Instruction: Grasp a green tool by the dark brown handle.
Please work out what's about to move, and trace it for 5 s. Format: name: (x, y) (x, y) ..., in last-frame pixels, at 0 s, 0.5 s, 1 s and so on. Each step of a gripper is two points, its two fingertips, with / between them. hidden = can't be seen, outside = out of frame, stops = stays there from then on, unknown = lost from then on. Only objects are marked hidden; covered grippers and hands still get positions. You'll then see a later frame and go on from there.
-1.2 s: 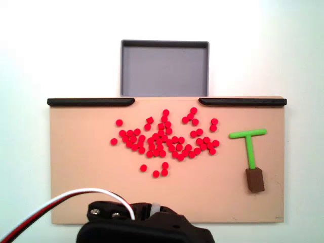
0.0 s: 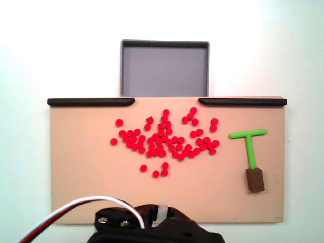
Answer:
black robot gripper: (161, 205)/(166, 206) (194, 207)/(199, 208) (238, 207)/(243, 207) (259, 203)/(265, 202) (256, 192)/(277, 191) (249, 184)/(279, 182) (248, 181)/(277, 180) (244, 178)/(270, 177) (244, 177)/(268, 175) (247, 177)/(267, 175) (251, 176)/(267, 174)

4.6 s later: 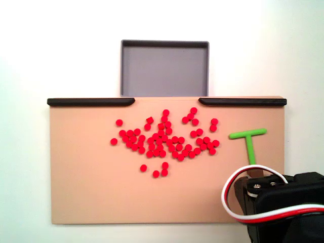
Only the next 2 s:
green T-shaped tool with brown handle: (252, 160) (255, 158) (238, 169) (197, 175) (174, 176)
black robot gripper: (248, 177)/(266, 175) (252, 176)/(267, 174) (230, 186)/(247, 188) (186, 194)/(205, 196) (163, 196)/(182, 197)

